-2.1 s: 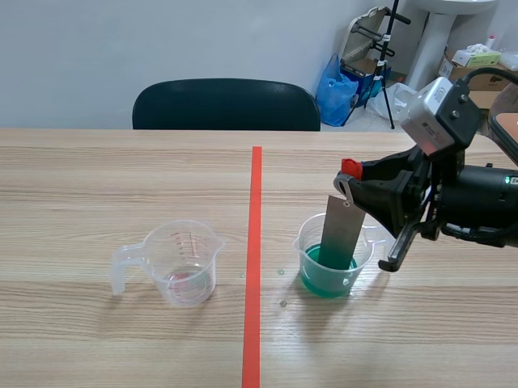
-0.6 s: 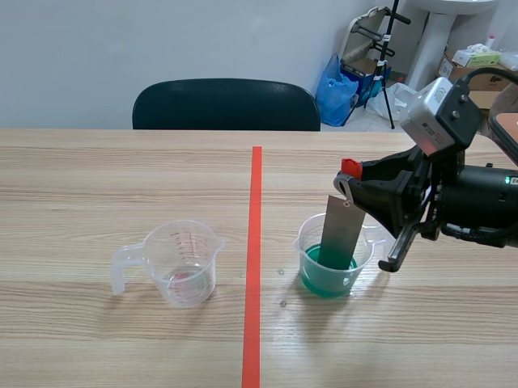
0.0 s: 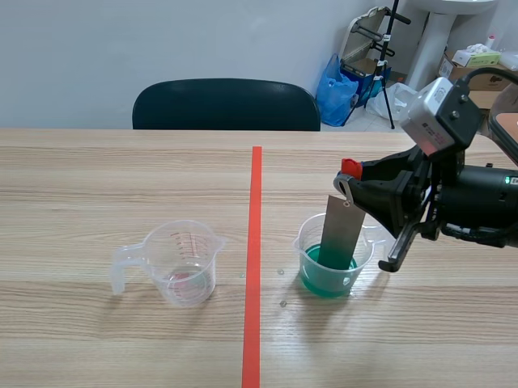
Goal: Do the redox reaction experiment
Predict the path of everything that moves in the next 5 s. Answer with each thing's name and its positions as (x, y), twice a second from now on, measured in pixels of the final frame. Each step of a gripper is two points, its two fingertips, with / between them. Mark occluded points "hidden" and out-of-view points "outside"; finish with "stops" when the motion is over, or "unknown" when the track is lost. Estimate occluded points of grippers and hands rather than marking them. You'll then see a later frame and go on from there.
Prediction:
metal strip with red clip: (342, 222) (342, 222) (342, 222) (342, 222) (342, 222) (342, 221) (340, 217) (341, 215) (344, 213) (354, 188) (355, 162)
robot's right gripper: (345, 177)/(346, 176) (345, 177)/(346, 176) (345, 177)/(346, 176) (345, 177)/(346, 176) (345, 177)/(346, 176) (345, 177)/(346, 176) (344, 169)/(345, 168) (345, 166)/(346, 165) (348, 164)/(349, 163) (370, 132)/(372, 131) (368, 87)/(369, 86)

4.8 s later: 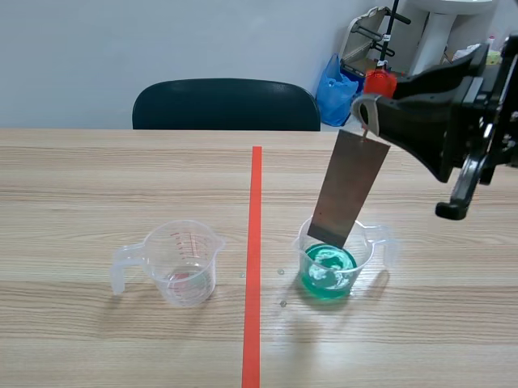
metal strip with red clip: (354, 171) (356, 149) (362, 140) stops
robot's right gripper: (367, 104)/(368, 102) (367, 69)/(368, 67) (372, 60)/(374, 58) stops

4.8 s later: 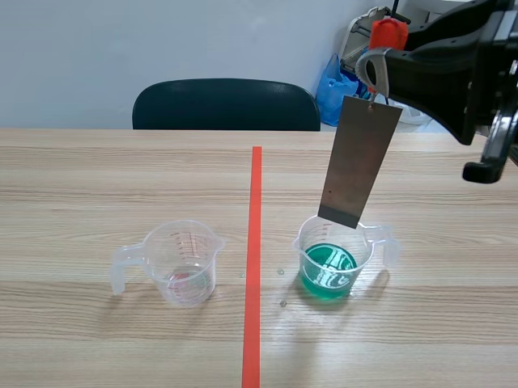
robot's left gripper: outside outside outside (96, 200)/(96, 200) (231, 209)/(231, 209) (285, 215)/(285, 215) (290, 210)/(290, 210) (225, 213)/(225, 213) outside outside outside

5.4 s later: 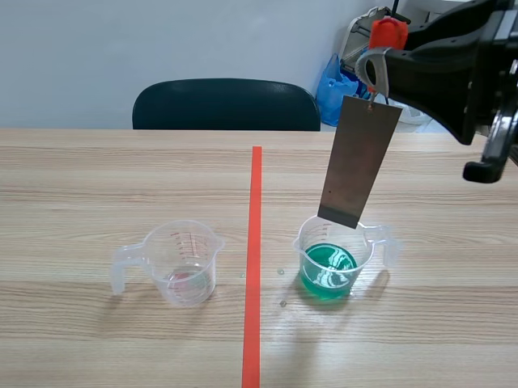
metal strip with red clip: (363, 140) (363, 140) (363, 140) (363, 140) (363, 140) (363, 140) (363, 140) (363, 140) (363, 140) (363, 140) (346, 129)

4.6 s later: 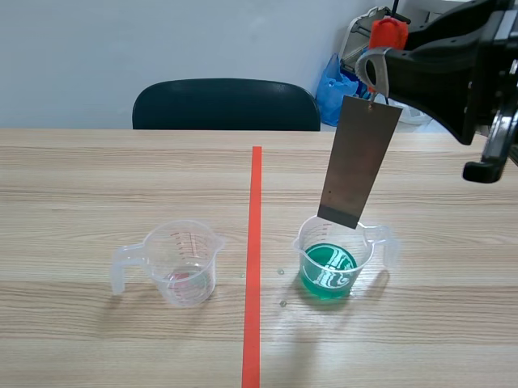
metal strip with red clip: (363, 140) (342, 126) (290, 117) (216, 119) (155, 137) (136, 147) stops
robot's right gripper: (374, 60)/(375, 58) (371, 46)/(372, 44) (291, 27)/(293, 25) (198, 27)/(199, 25) (129, 58)/(130, 56) (103, 64)/(105, 62) stops

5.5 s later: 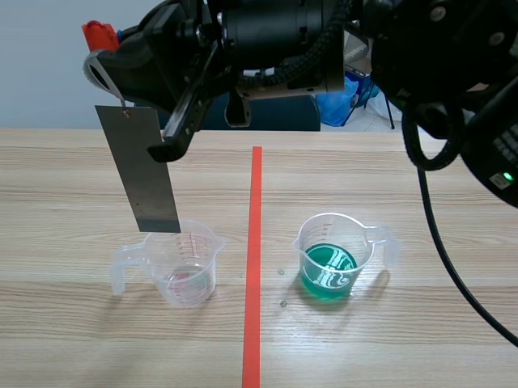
metal strip with red clip: (135, 146) (135, 146) (135, 146) (146, 160) (160, 183) (170, 203) (178, 217) (176, 226) (167, 240) (159, 252) (158, 255)
robot's right gripper: (103, 64)/(105, 63) (103, 64)/(105, 63) (103, 64)/(105, 63) (113, 74)/(115, 73) (125, 128)/(126, 126) (143, 143)/(144, 142) (159, 160)/(160, 158) (155, 176)/(156, 174) (139, 211)/(157, 172) (117, 233)/(150, 160) (119, 234)/(151, 161)

